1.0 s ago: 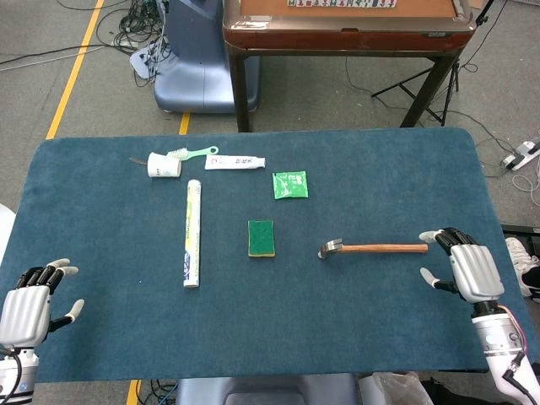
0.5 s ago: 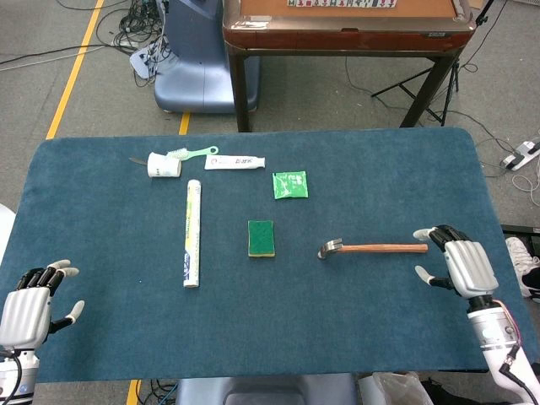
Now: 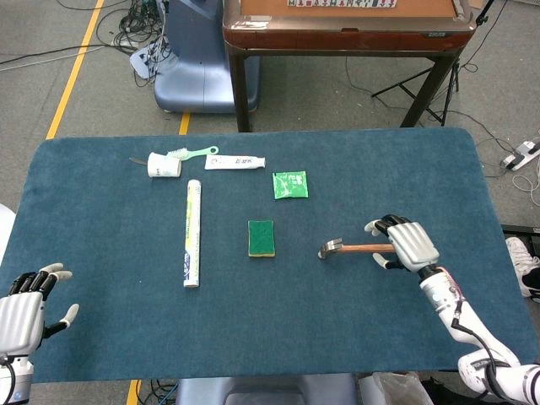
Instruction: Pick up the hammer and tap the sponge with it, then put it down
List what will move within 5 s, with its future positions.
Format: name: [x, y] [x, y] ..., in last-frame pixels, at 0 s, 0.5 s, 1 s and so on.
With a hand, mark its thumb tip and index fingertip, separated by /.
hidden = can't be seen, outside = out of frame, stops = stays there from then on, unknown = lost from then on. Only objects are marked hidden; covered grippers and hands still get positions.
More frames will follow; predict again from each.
wooden-handled claw hammer: [370, 248] [370, 248] [370, 248] [370, 248] [370, 249] [372, 250] [376, 245] [377, 237] [369, 228] [346, 222] [327, 222]
right robot hand: [375, 255]/[365, 229] [359, 258]/[349, 237] [354, 260]/[344, 242] [355, 254]/[346, 243] [356, 253]/[347, 245] [356, 252]/[348, 245] [358, 249]/[349, 241] [358, 241]/[348, 234] [347, 231]/[337, 222] [323, 228]/[314, 219] [306, 229]/[296, 220]

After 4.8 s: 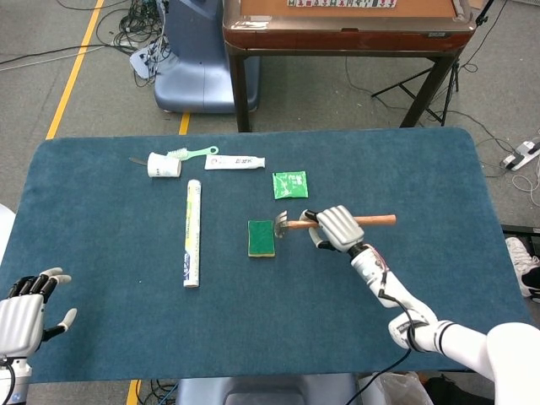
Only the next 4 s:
wooden-handled claw hammer: [332, 222] [320, 223] [313, 225] [311, 227] [313, 226] [322, 225] [359, 224] [373, 243] [371, 253]
right robot hand: [310, 229]/[300, 220] [299, 229]/[288, 220] [292, 231]/[282, 223] [292, 233]/[282, 225] [293, 233]/[283, 224] [301, 231]/[291, 222] [337, 228]/[328, 218] [358, 238]/[353, 209] [375, 243]/[377, 199]

